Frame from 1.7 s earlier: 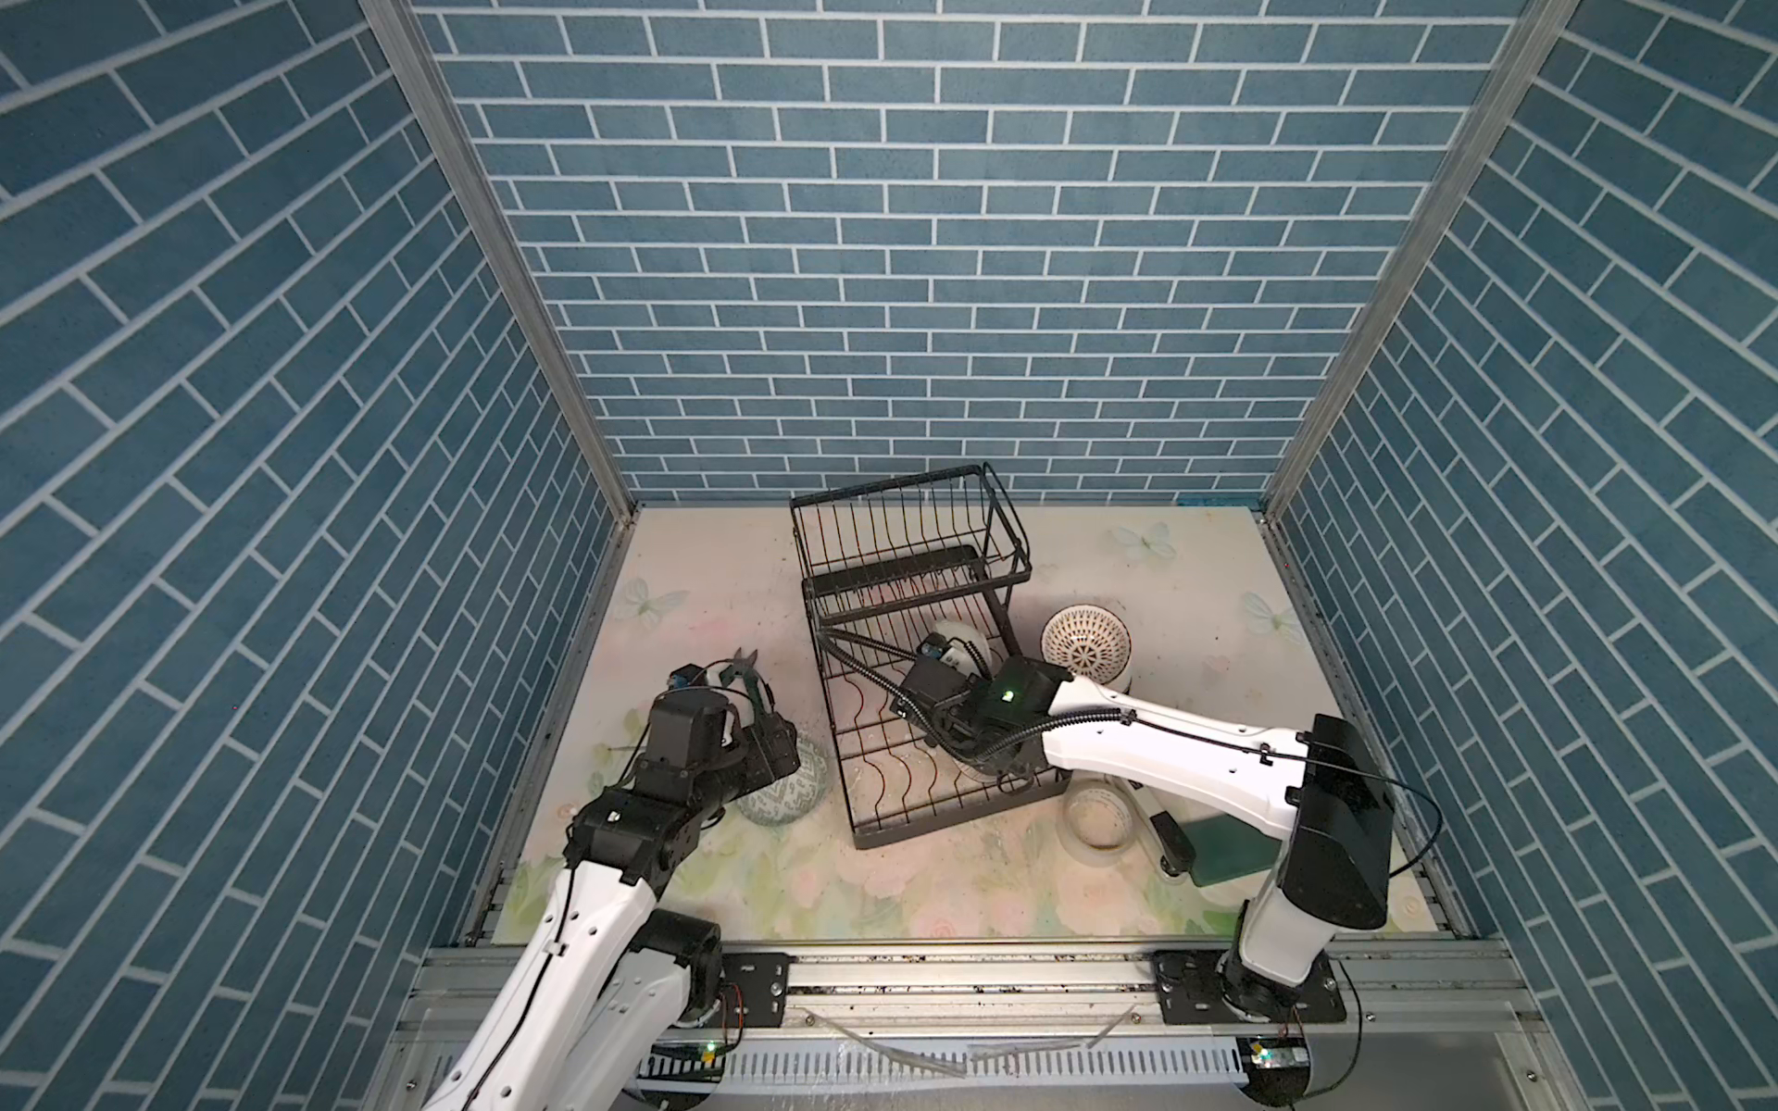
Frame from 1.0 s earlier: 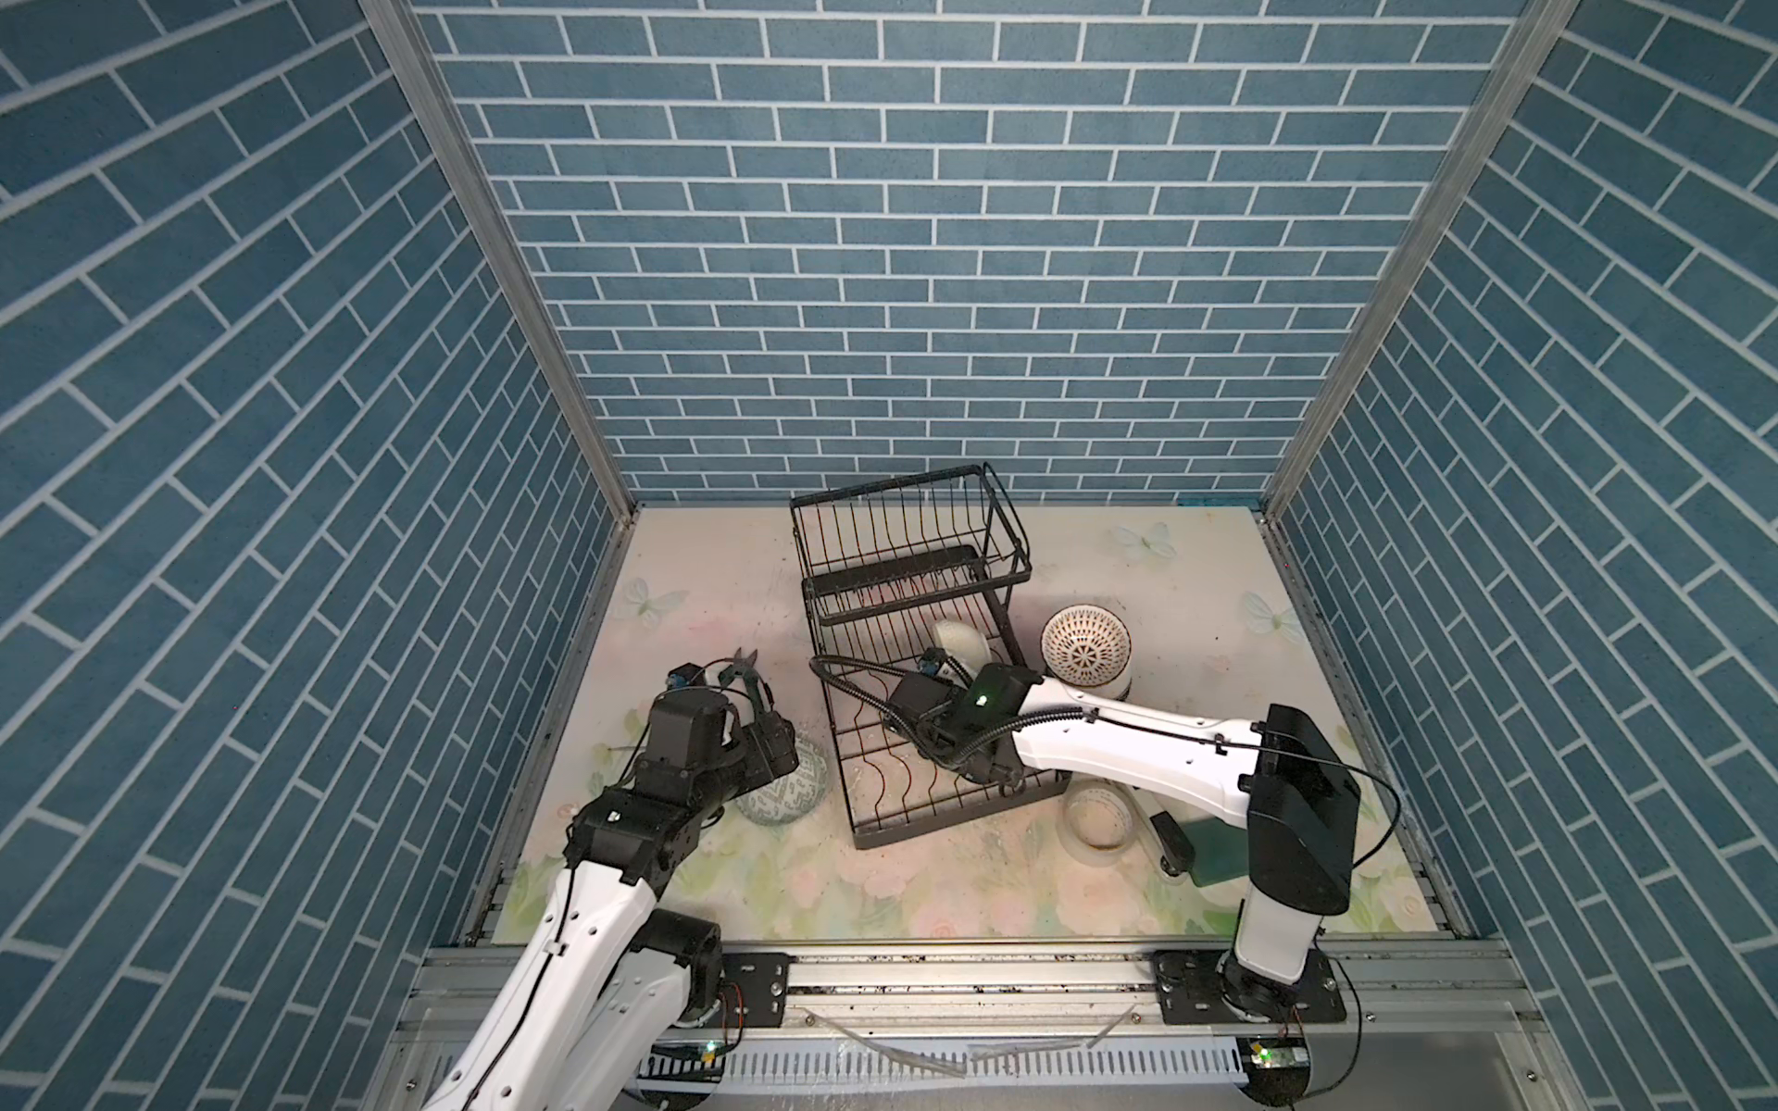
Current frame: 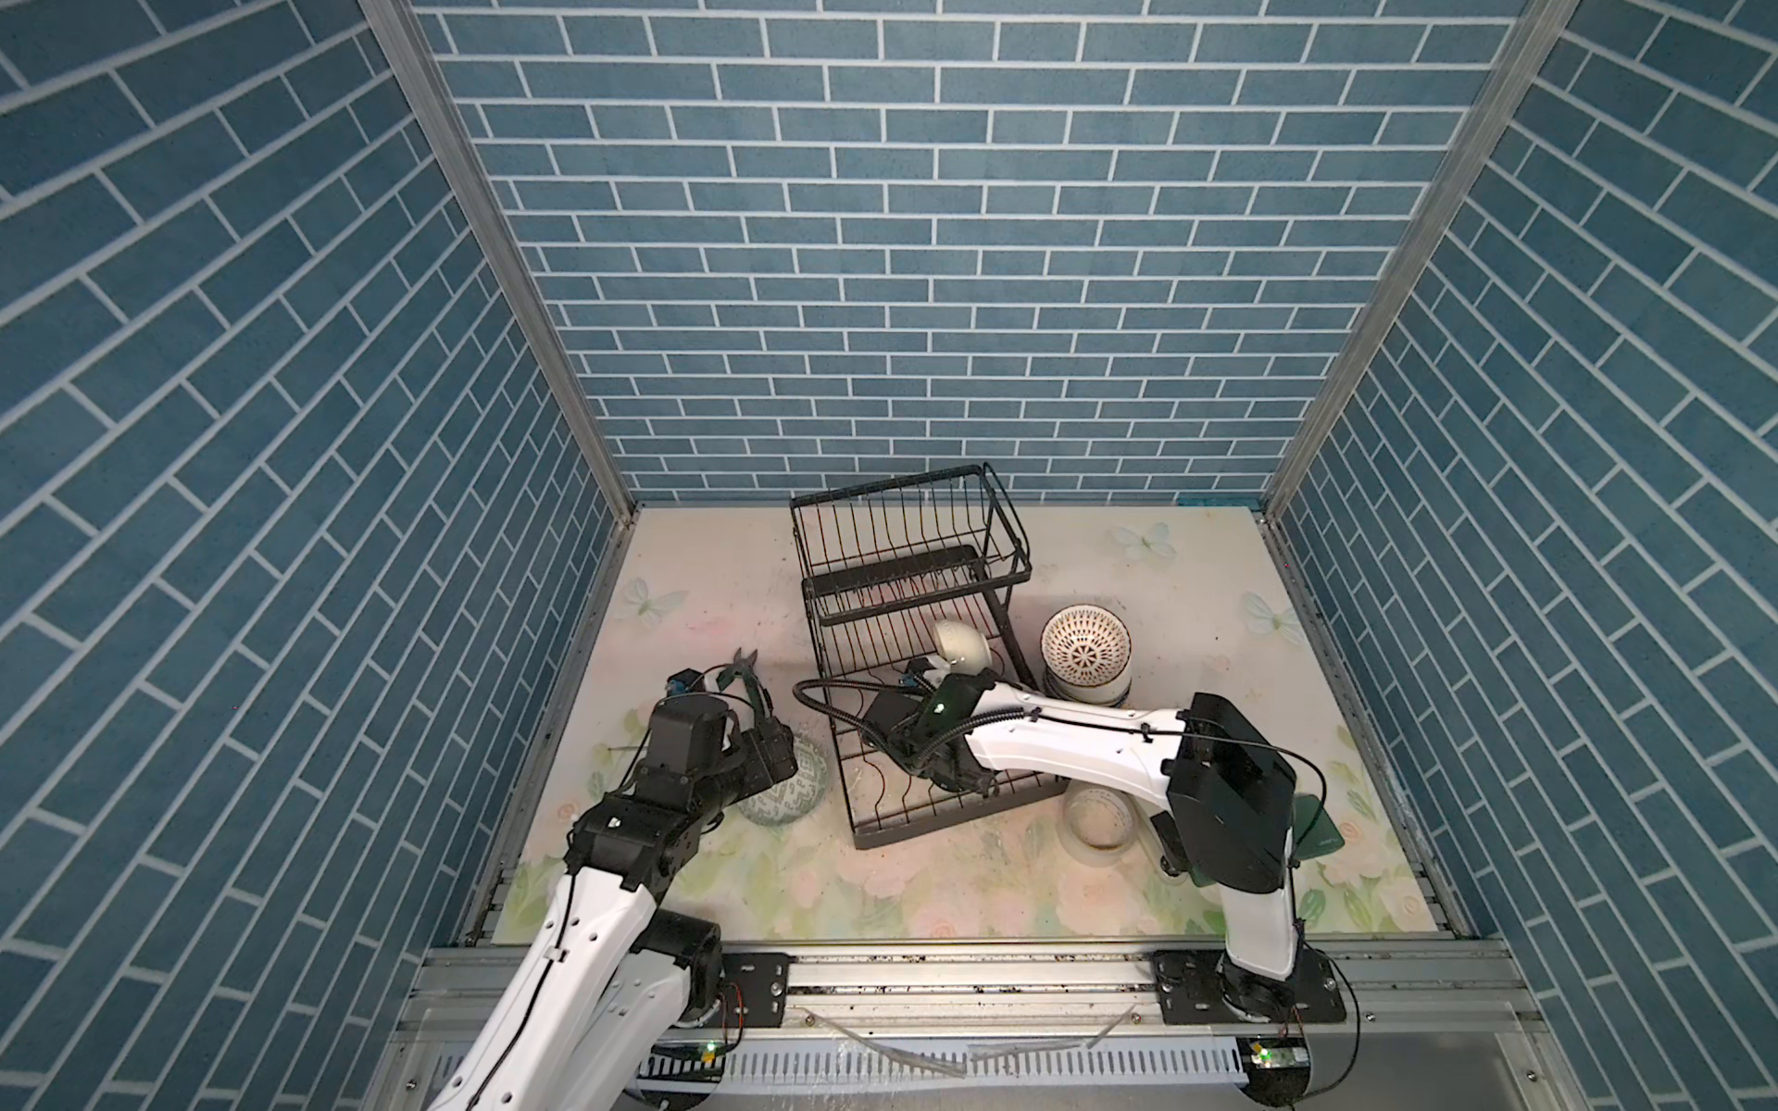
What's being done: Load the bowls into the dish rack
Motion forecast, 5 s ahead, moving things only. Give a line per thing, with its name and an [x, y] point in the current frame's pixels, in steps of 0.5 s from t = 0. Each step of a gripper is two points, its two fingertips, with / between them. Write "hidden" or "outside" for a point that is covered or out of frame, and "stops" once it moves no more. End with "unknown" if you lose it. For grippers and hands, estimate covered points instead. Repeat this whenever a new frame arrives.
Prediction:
robot's left gripper: [724, 761]/[789, 734] [726, 764]/[791, 736] [726, 765]/[791, 737] [725, 764]/[790, 737] [725, 764]/[790, 736] [726, 765]/[791, 737] [730, 759]/[795, 731] [731, 761]/[797, 733] [729, 770]/[796, 742] [744, 746]/[809, 719] [789, 723]/[855, 707]
robot's right gripper: [1016, 688]/[1016, 686] [995, 694]/[996, 692] [979, 705]/[980, 703] [976, 709]/[977, 705] [971, 731]/[979, 709] [965, 747]/[986, 698] [965, 721]/[999, 673] [960, 706]/[1011, 670] [971, 697]/[1025, 670] [1015, 675]/[1072, 661] [1040, 671]/[1099, 662]

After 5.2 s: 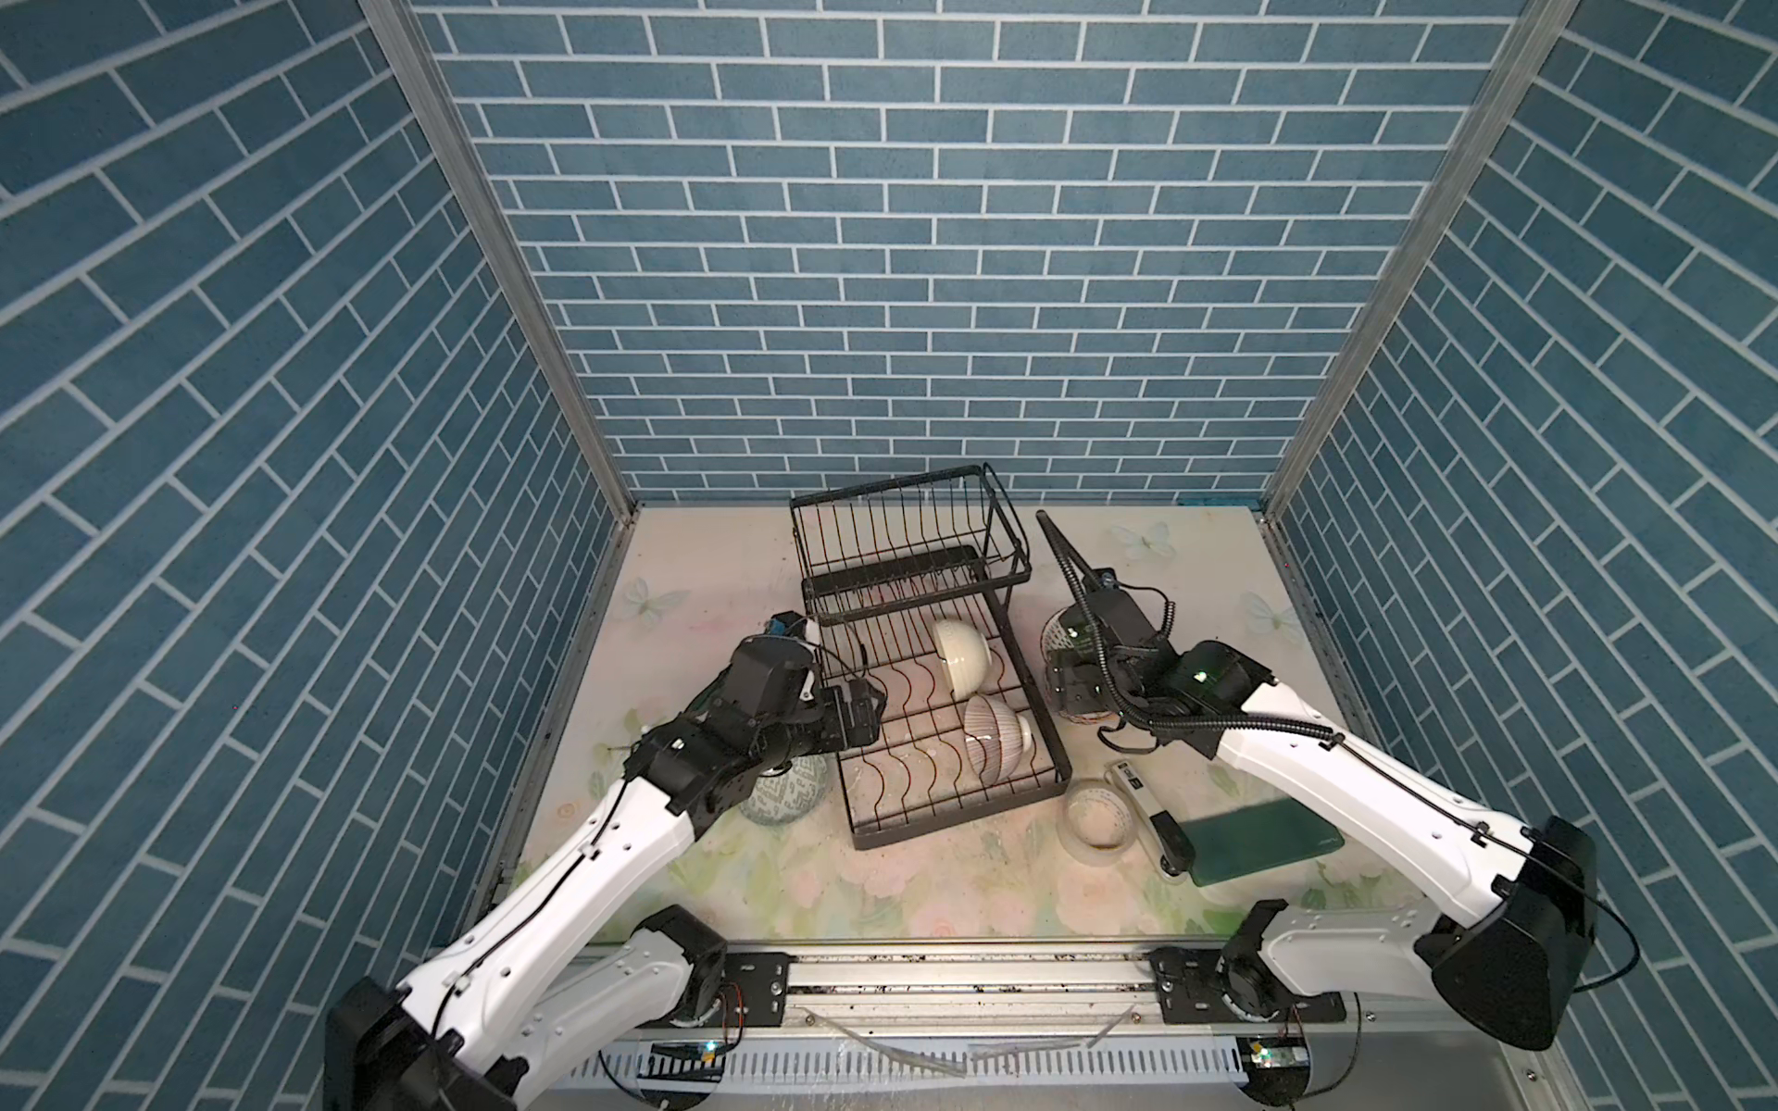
robot's left gripper: [816, 710]/[884, 699] [889, 673]/[955, 671] [965, 657]/[1028, 663] [1017, 649]/[1074, 657] [1029, 650]/[1074, 657] [1032, 659]/[1067, 663] [1039, 659]/[1063, 662] [1044, 658]/[1060, 660] stops
robot's right gripper: [1056, 668]/[1116, 663] [1096, 666]/[1155, 667] [1131, 672]/[1190, 676] [1156, 683]/[1218, 690] stops

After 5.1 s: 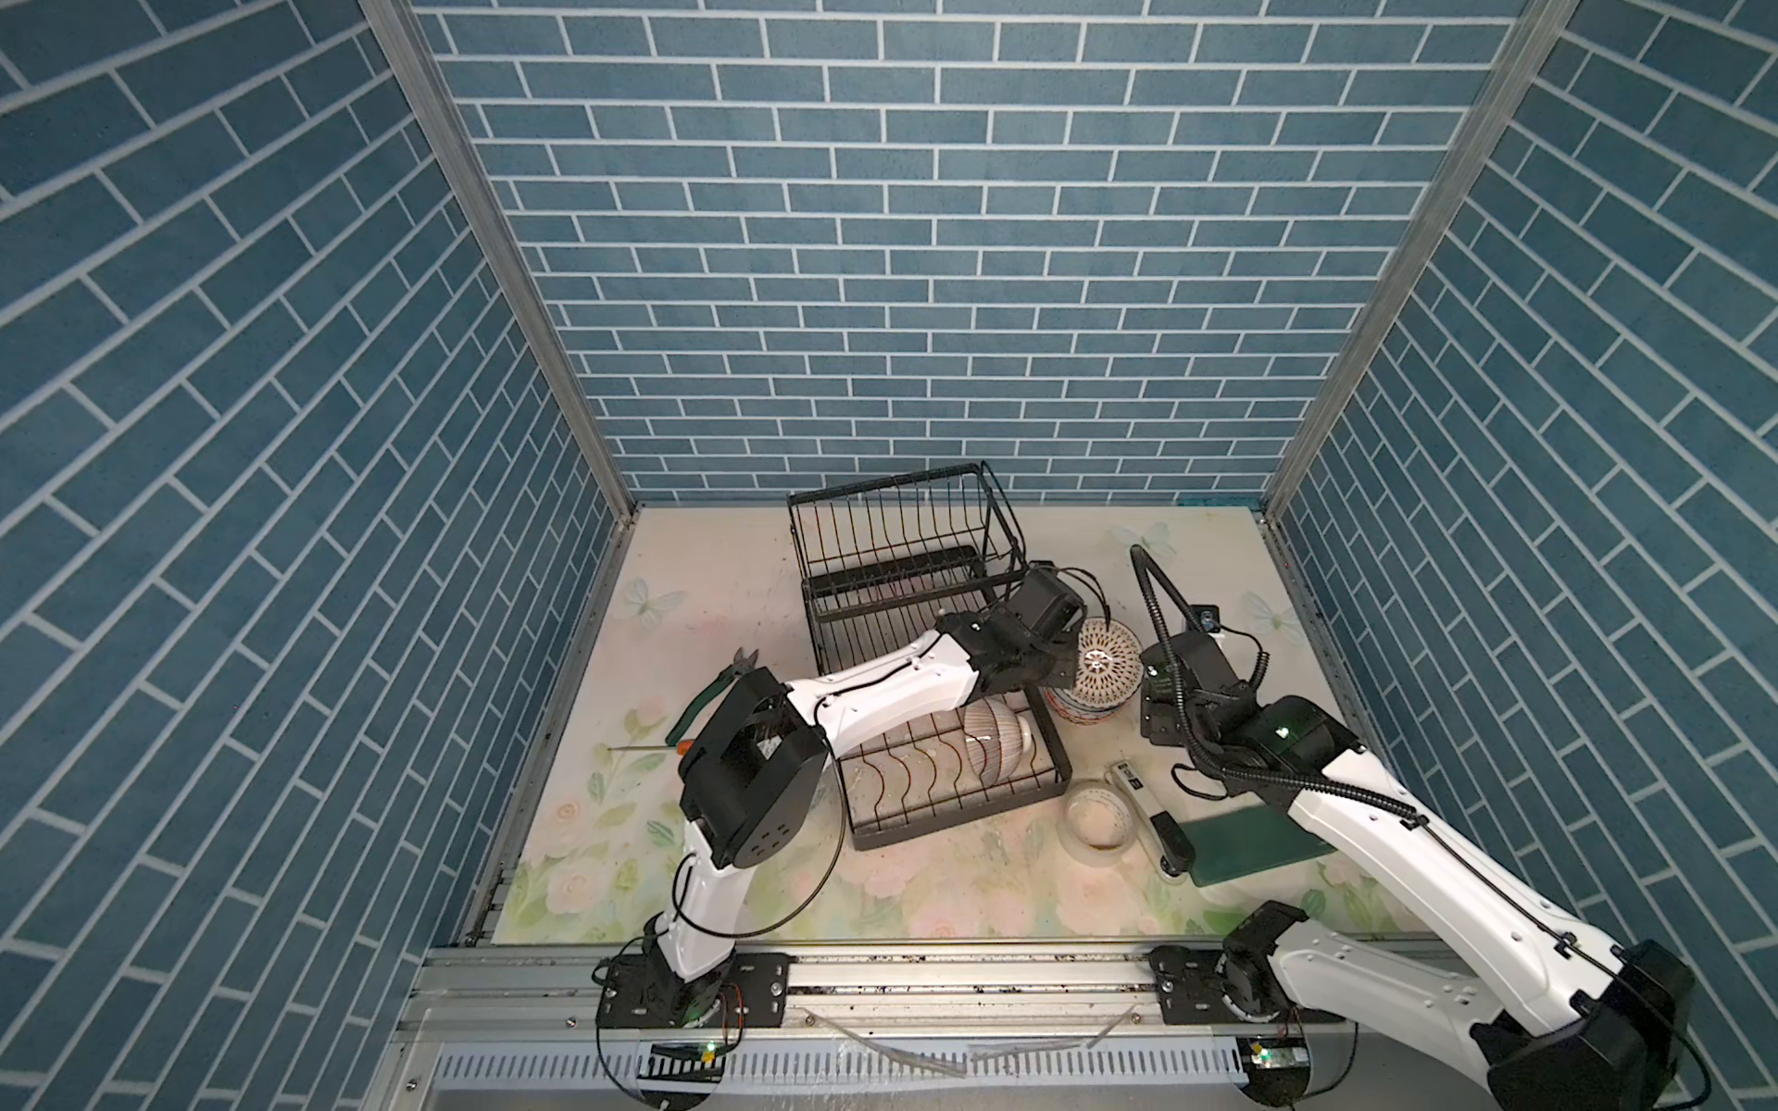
white bowl with brown lattice pattern: [1100, 661] [1100, 659] [1105, 665] [1097, 682] [1064, 707] [1004, 729] [938, 725] [920, 700] [920, 689] [924, 681] [929, 676]
robot's left gripper: [1056, 653]/[1060, 654] [1055, 646]/[1059, 646] [1058, 656]/[1062, 656] [1059, 673]/[1063, 674] [1024, 693]/[1028, 694] [964, 719]/[968, 720] [906, 729]/[910, 728] [894, 701]/[896, 701] [912, 687]/[913, 686] stops
robot's right gripper: [1157, 693]/[1219, 697] [1155, 692]/[1217, 695] [1138, 689]/[1199, 689] [1124, 686]/[1183, 683] [1099, 679]/[1158, 670] [1046, 681]/[1104, 665] [985, 704]/[1037, 678] [957, 699]/[1002, 668] [946, 709]/[982, 673] [939, 706]/[967, 671] [934, 697]/[956, 670]

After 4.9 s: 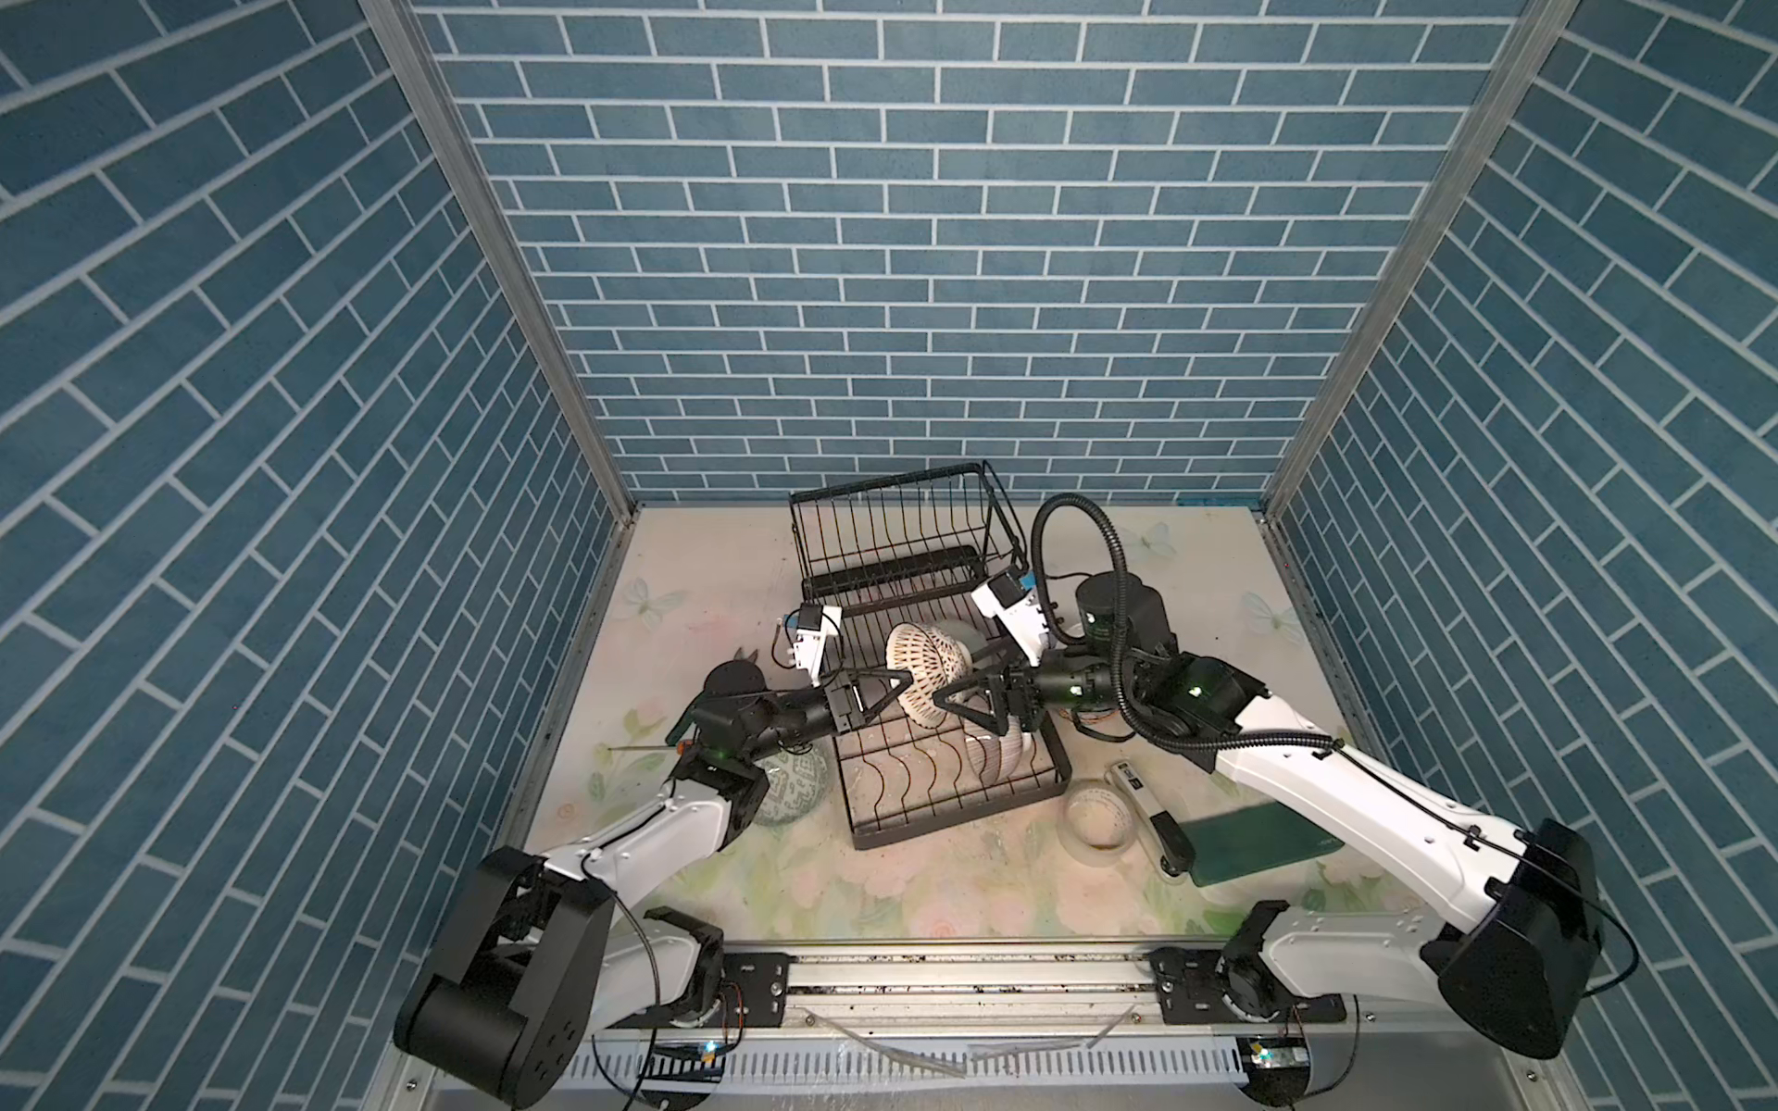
white bowl with brown lattice pattern: [928, 675] [934, 683] [939, 691] [930, 701] [917, 697] hidden hidden hidden [900, 636] hidden hidden
robot's left gripper: [910, 678]/[911, 677] [909, 677]/[912, 676] [897, 683]/[915, 678] [860, 704]/[897, 696] [813, 736]/[864, 720] [766, 749]/[825, 723] stops
robot's right gripper: [935, 698]/[956, 671] [934, 700]/[956, 673] [941, 705]/[968, 679] [925, 746]/[958, 715] [907, 736]/[941, 696] [897, 723]/[926, 678] [885, 698]/[908, 652] [886, 684]/[903, 639] [893, 657]/[907, 613] stops

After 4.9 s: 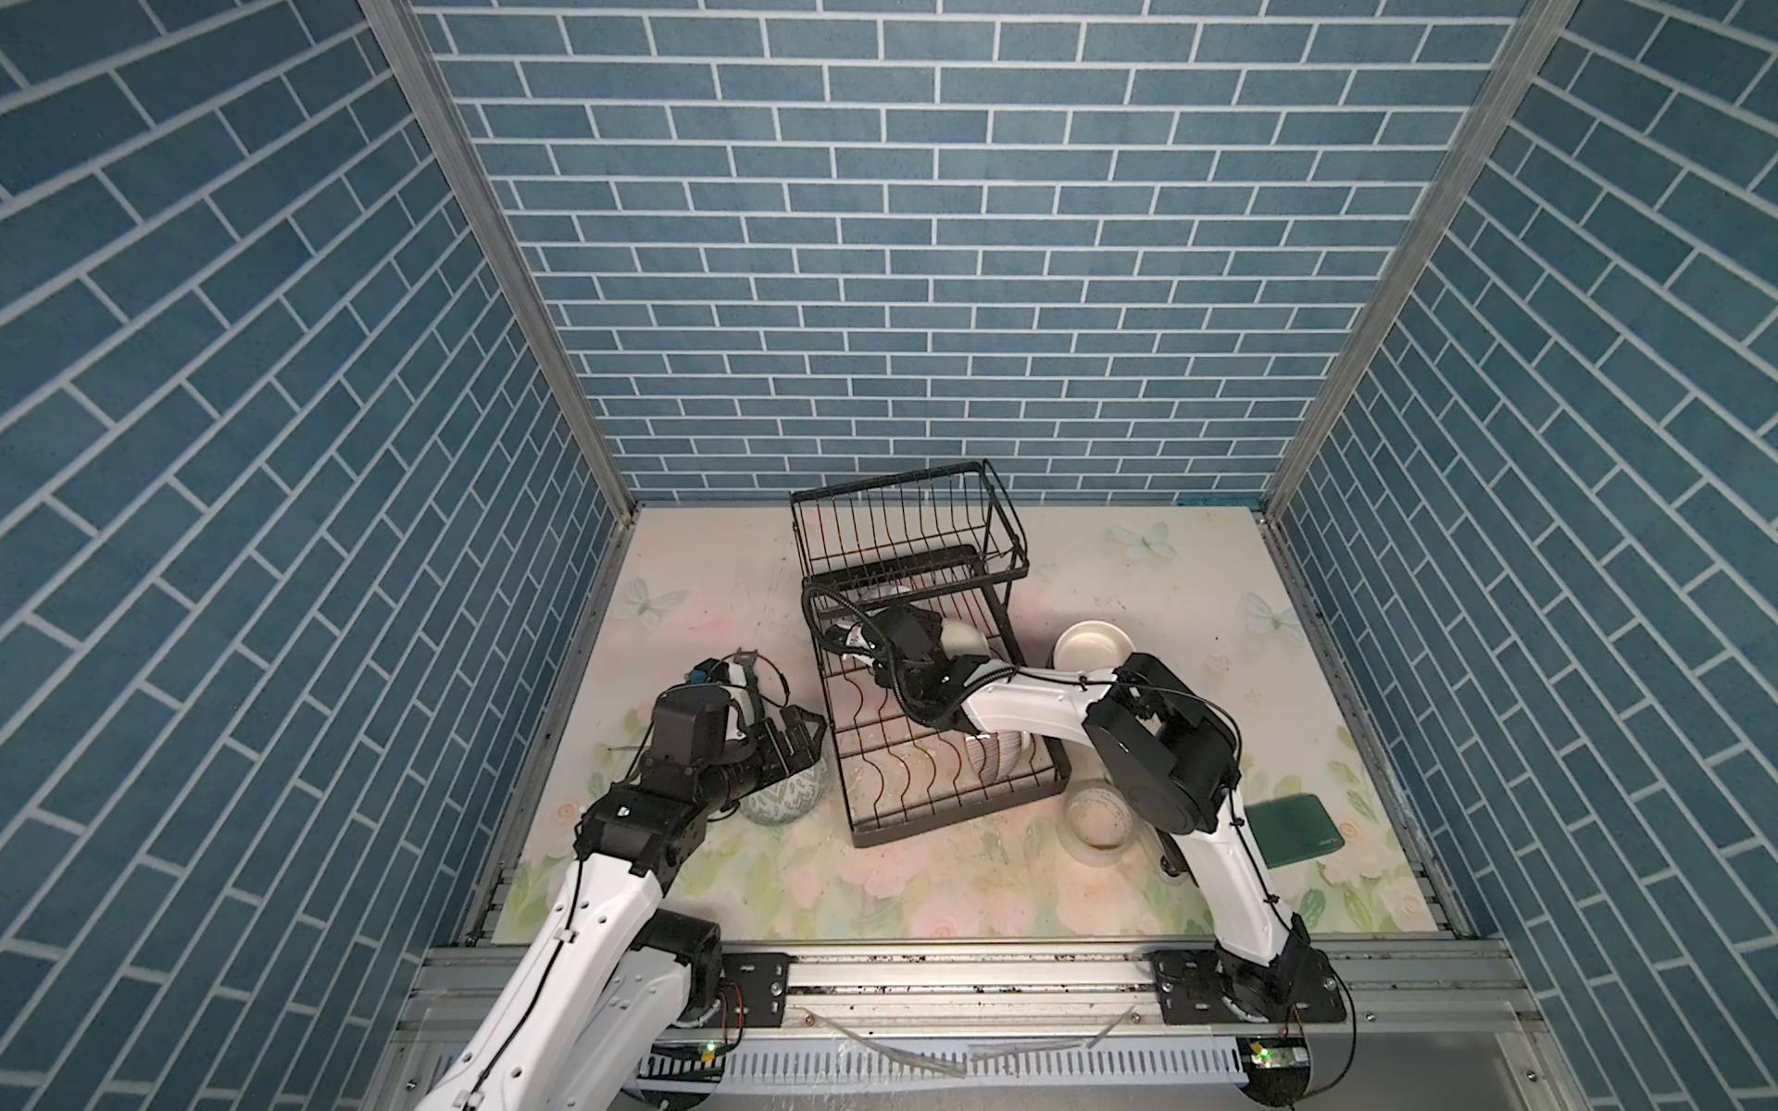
robot's right gripper: [894, 647]/[905, 605] [895, 651]/[907, 606] [892, 657]/[905, 606] [883, 645]/[901, 595] [867, 640]/[889, 593] [868, 626]/[897, 584] [886, 611]/[918, 573] [887, 612]/[919, 576] [881, 617]/[905, 589] [879, 610]/[884, 603] [886, 602]/[887, 601]

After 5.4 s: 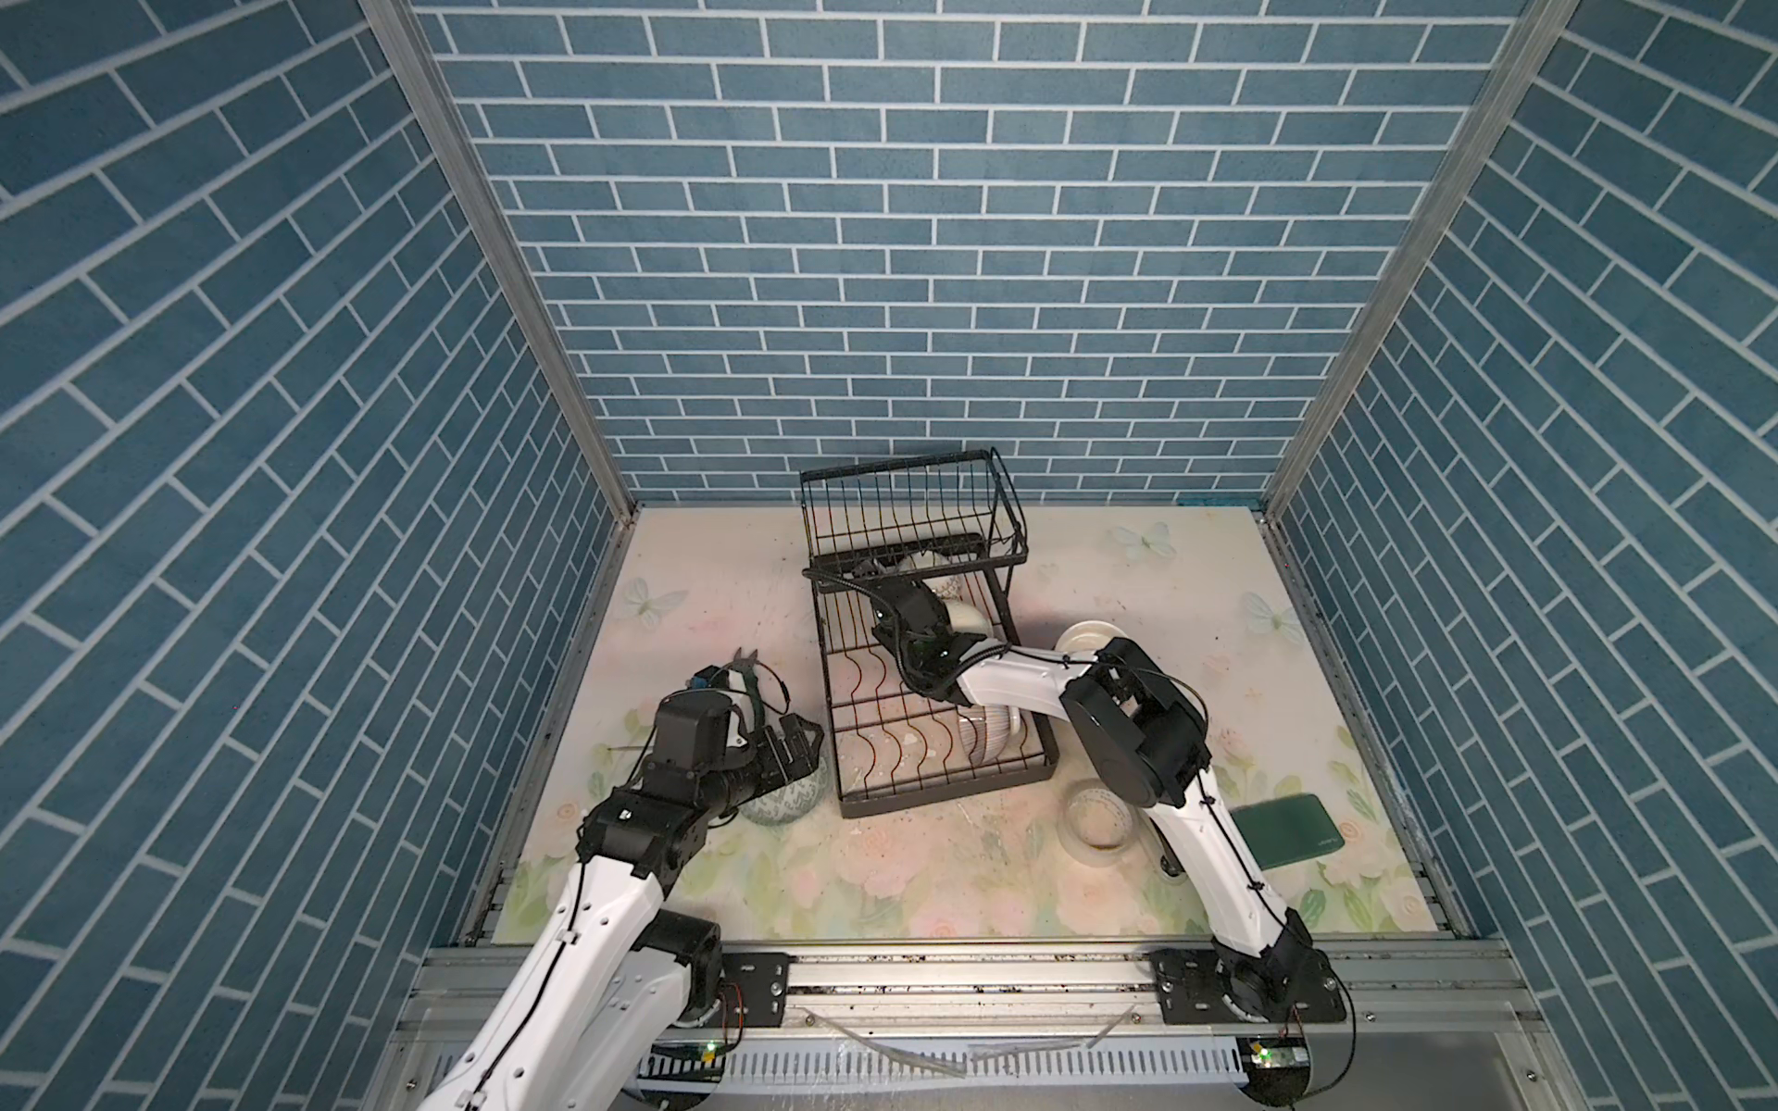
robot's left gripper: [761, 758]/[821, 731] [761, 759]/[820, 732] [760, 758]/[820, 732] [763, 749]/[823, 724] [772, 736]/[830, 712] [782, 721]/[838, 698] [817, 717]/[876, 703] [860, 714]/[924, 708] [855, 708]/[919, 701] stops
robot's right gripper: [904, 594]/[905, 594] [898, 610]/[899, 609] [883, 619]/[884, 619] [886, 653]/[887, 652] [900, 684]/[908, 676] [941, 691]/[977, 666] [1069, 635]/[1120, 628] [1114, 662]/[1160, 664] [1117, 657]/[1151, 661] [1121, 660]/[1133, 661] [1125, 665]/[1130, 665]

